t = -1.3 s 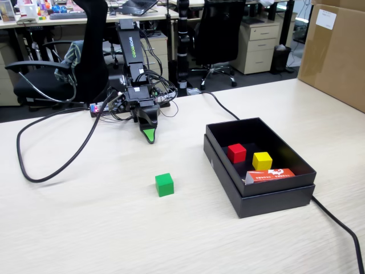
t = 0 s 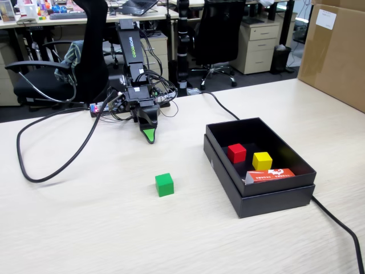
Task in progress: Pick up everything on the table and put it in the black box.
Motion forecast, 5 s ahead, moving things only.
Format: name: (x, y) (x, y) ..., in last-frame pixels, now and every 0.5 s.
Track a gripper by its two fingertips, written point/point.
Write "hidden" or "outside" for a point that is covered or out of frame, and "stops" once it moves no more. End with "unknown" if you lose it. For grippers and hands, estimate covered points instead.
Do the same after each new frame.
green cube: (164, 185) (164, 185) (164, 185) (164, 185) (164, 185) (164, 185) (164, 185) (163, 183) (193, 143) (235, 125) (250, 142)
black gripper: (152, 143)/(151, 126) (152, 143)/(151, 126) (152, 143)/(151, 126) (149, 139)/(151, 132) (147, 119)/(149, 126) (158, 153)/(163, 167) (165, 177)/(170, 194) (163, 181)/(167, 194) (192, 145)/(200, 152) (231, 127)/(247, 127) (245, 142)/(263, 144)

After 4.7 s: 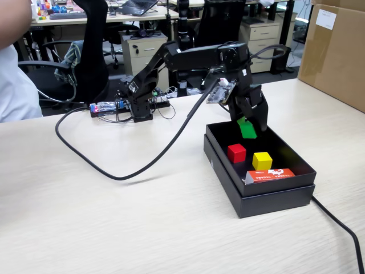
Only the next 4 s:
green cube: (249, 130) (250, 150) stops
black gripper: (244, 131)/(263, 130) (245, 149)/(263, 152) (219, 97)/(238, 85) (192, 114)/(204, 99) (165, 130)/(169, 113) (148, 141)/(147, 123) (146, 144)/(145, 127) stops

